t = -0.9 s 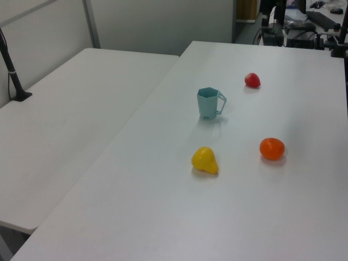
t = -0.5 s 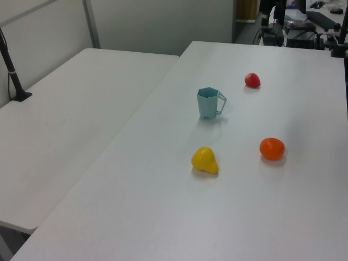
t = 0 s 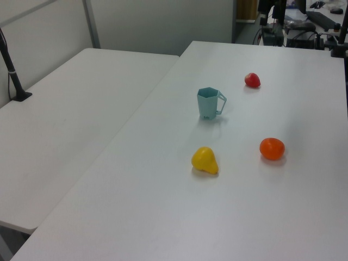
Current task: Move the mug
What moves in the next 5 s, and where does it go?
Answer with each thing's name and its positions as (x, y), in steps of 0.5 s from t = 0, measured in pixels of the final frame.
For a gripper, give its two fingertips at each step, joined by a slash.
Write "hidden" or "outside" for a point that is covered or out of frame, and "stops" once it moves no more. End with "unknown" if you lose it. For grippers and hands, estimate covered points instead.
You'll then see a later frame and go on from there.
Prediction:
gripper: (276, 18)/(264, 25) (268, 21)/(256, 27) (254, 34)/(242, 41) (250, 45)/(238, 53) (250, 48)/(239, 55) (250, 59)/(239, 67) (242, 78)/(233, 87) (232, 93)/(225, 101) (228, 98)/(223, 104) (227, 99)/(224, 104) (226, 100)/(225, 103)

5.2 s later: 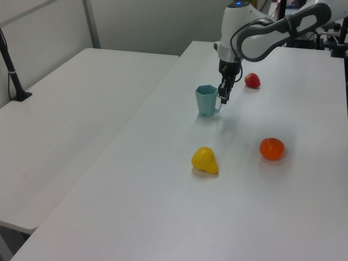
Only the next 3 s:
light blue hexagonal mug: (208, 101) (207, 98) (210, 87) (217, 106) (222, 128) (223, 137) (224, 138)
gripper: (226, 100)/(225, 103) (225, 98)/(223, 101) (229, 86)/(227, 89) (238, 105)/(237, 108) (244, 127)/(244, 131) (245, 134)/(245, 138) (246, 128)/(244, 140)

